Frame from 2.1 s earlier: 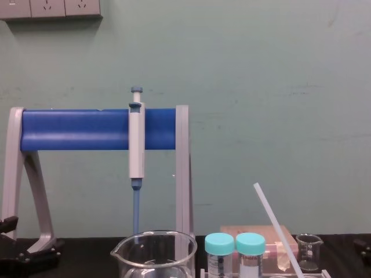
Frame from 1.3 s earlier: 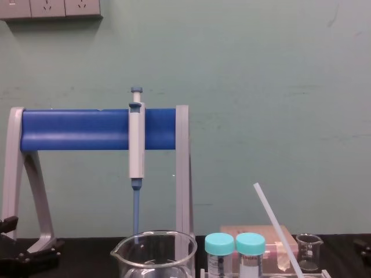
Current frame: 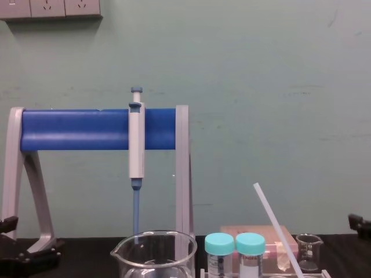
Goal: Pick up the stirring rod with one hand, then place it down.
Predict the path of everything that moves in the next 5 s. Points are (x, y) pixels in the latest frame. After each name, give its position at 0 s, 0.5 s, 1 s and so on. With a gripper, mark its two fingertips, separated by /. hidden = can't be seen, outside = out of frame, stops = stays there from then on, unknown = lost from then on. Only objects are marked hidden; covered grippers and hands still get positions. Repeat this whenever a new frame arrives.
white plastic stirring rod: (291, 257) (291, 257) (291, 257) (291, 257) (291, 257) (291, 257) (291, 257) (291, 257) (293, 256) (296, 248) (299, 220)
right black gripper: (352, 221)/(370, 207) (307, 195)/(346, 181) (273, 195)/(309, 180) (260, 209)/(294, 193) (255, 216)/(289, 199) (249, 218)/(283, 201) (248, 217)/(278, 201) (252, 214)/(274, 202) (260, 211)/(270, 206) (266, 201)/(272, 198) (274, 171)/(281, 168)

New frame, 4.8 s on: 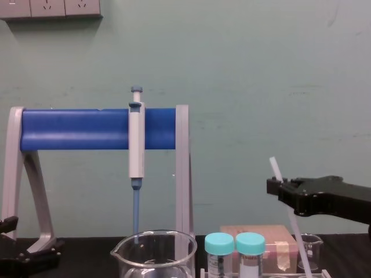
white plastic stirring rod: (296, 235) (303, 197) (317, 154) (330, 123) (330, 123) (329, 123) (327, 124) (324, 126) stops
right black gripper: (270, 186)/(276, 184) (282, 147)/(289, 145) (300, 102)/(308, 100) (316, 70)/(324, 68) (315, 69)/(323, 68) (314, 69)/(322, 67) (311, 70)/(319, 69) (308, 72)/(316, 70) stops

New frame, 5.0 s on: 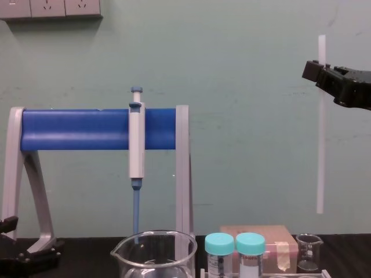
white plastic stirring rod: (322, 124) (317, 151) (312, 177) (307, 195) (301, 206) (297, 221) (296, 229) (296, 239) (297, 247) (297, 255) (296, 256)
right black gripper: (306, 70)/(314, 68) (299, 97)/(307, 95) (291, 123)/(299, 121) (286, 140)/(293, 138) (279, 151)/(287, 149) (275, 166)/(282, 163) (272, 175)/(279, 173) (270, 186)/(277, 184) (269, 196)/(276, 193) (268, 206)/(275, 203) (262, 207)/(279, 200)

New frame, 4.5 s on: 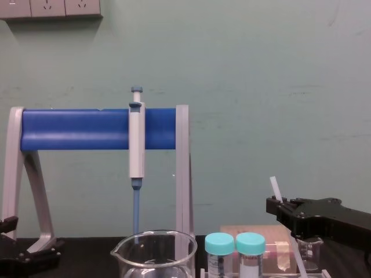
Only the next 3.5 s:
right black gripper: (268, 206)/(275, 203) (262, 207)/(279, 200) (256, 208)/(283, 198) (269, 210)/(304, 198) (309, 212)/(352, 203) (326, 215)/(370, 206) stops

